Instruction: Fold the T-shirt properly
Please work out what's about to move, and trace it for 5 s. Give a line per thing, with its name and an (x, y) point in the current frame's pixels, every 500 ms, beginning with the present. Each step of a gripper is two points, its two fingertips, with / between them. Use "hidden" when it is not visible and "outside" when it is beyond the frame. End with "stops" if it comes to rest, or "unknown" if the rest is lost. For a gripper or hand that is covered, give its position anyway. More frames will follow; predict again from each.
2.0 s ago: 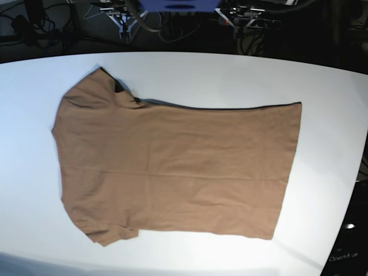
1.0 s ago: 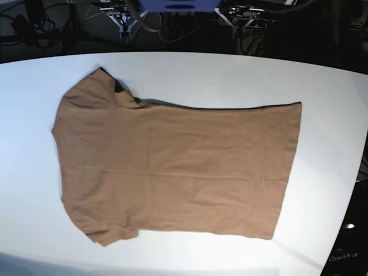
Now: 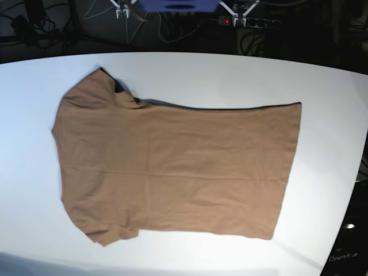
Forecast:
robot's left gripper: (235, 11)/(234, 11) (243, 6)/(242, 6) outside outside outside (280, 22)/(279, 22) (291, 47)/(273, 45) (296, 77)/(274, 74) (311, 85)/(290, 84) (323, 84)/(303, 84) (325, 80)/(304, 80)
robot's right gripper: outside outside outside outside outside outside (96, 22)/(77, 24) (117, 58)/(96, 63) (131, 69)/(109, 74) (120, 89)/(103, 88) (97, 100)/(86, 98)

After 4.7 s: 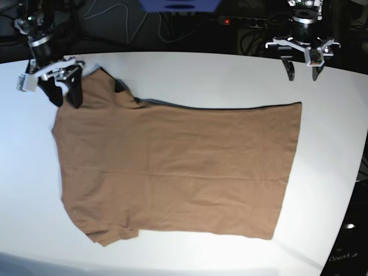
robot's left gripper: (325, 81)/(305, 81) (325, 79)/(304, 79) (325, 79)/(304, 79) (324, 78)/(304, 78) (325, 79)/(304, 79) (325, 79)/(305, 79) (326, 79)/(305, 79) (338, 75)/(318, 77) (340, 80)/(319, 82) (328, 97)/(308, 97) (337, 103)/(320, 104)
robot's right gripper: (111, 93)/(97, 92) (96, 93)/(87, 91) (99, 89)/(90, 88) (100, 88)/(89, 87) (102, 86)/(91, 85) (102, 87)/(90, 87) (114, 88)/(102, 88) (110, 88)/(108, 88) (110, 87)/(110, 87) (114, 84)/(114, 84) (114, 84)/(114, 84)

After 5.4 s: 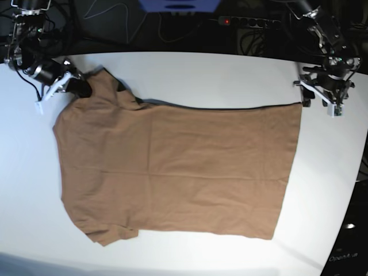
robot's left gripper: (332, 100)/(315, 101) (348, 87)/(332, 90) (346, 102)/(327, 103) (327, 111)/(308, 109) (320, 112)/(302, 110) (315, 115)/(297, 114) (312, 116)/(296, 117) (309, 119)/(293, 120) (295, 123)/(293, 123) (296, 116)/(294, 116) (297, 118)/(295, 118)
robot's right gripper: (116, 83)/(116, 83) (117, 83)/(116, 83) (121, 82)/(120, 82) (121, 82)/(120, 82) (122, 83)/(121, 83) (123, 82)/(122, 82) (123, 82)/(122, 82) (123, 82)/(122, 82) (123, 82)/(122, 82) (127, 84)/(127, 84) (121, 91)/(120, 91)

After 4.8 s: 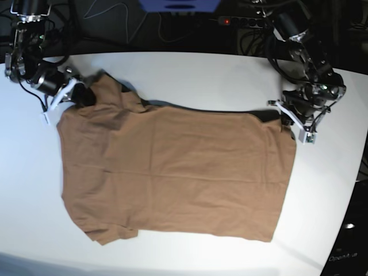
brown T-shirt: (170, 167) (169, 168) (169, 173) (169, 178) (170, 184) (172, 190) (173, 193) (174, 194) (173, 196) stops
robot's left gripper: (296, 116)/(294, 116) (298, 121)/(296, 121) (302, 134)/(300, 134) (307, 149)/(305, 149) (308, 164)/(306, 164) (311, 189)/(309, 189) (292, 187)/(290, 187) (299, 200)/(297, 200) (295, 206)/(293, 206) (299, 212)/(297, 212) (300, 218)/(298, 219)
robot's right gripper: (122, 89)/(121, 89) (115, 102)/(114, 102) (114, 124)/(114, 124) (111, 140)/(110, 140) (108, 155)/(107, 155) (116, 159)/(116, 160) (111, 169)/(110, 169) (119, 172)/(119, 173) (110, 183)/(109, 184) (109, 187)/(108, 187) (117, 192)/(116, 192)

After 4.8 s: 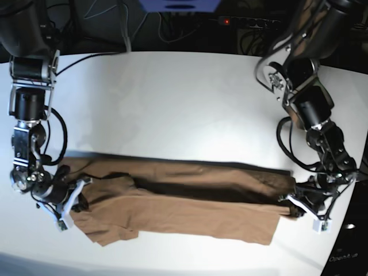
brown T-shirt: (173, 198) (173, 198) (174, 199) (174, 199) (174, 199) (172, 197) (168, 194) (163, 189) (161, 189) (159, 188) (158, 185)
robot's left gripper: (299, 213)/(297, 213) (294, 212)/(292, 212) (307, 213)/(293, 214) (305, 208)/(291, 210) (275, 202)/(273, 202) (276, 193)/(275, 193) (281, 171)/(280, 171) (293, 150)/(292, 150) (294, 187)/(292, 187) (255, 184)/(253, 184) (266, 172)/(264, 172)
robot's right gripper: (109, 193)/(108, 193) (114, 188)/(113, 189) (122, 184)/(104, 191) (112, 184)/(99, 189) (115, 174)/(114, 174) (108, 162)/(107, 162) (98, 151)/(98, 152) (93, 142)/(92, 142) (92, 140)/(92, 140) (92, 140)/(92, 140) (88, 138)/(88, 138)

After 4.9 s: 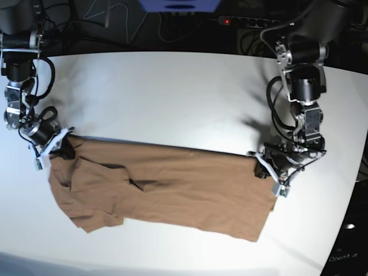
brown T-shirt: (158, 187) (157, 178) (157, 169) (155, 160) (154, 160) (154, 160) (154, 160) (154, 159) (154, 159) (153, 153) (153, 142)
robot's left gripper: (265, 175)/(263, 174) (265, 162)/(264, 161) (269, 139)/(268, 139) (267, 128)/(266, 127) (266, 125)/(265, 125) (267, 125)/(265, 125) (267, 126)/(265, 125) (266, 127)/(264, 126) (267, 128)/(266, 128) (268, 123)/(267, 123) (270, 106)/(268, 105)
robot's right gripper: (90, 139)/(89, 139) (84, 135)/(84, 135) (82, 122)/(81, 122) (73, 101)/(73, 101) (71, 93)/(71, 93) (71, 78)/(71, 78) (75, 106)/(74, 106) (96, 116)/(95, 117) (93, 115)/(93, 115) (92, 101)/(92, 101) (95, 90)/(94, 90)

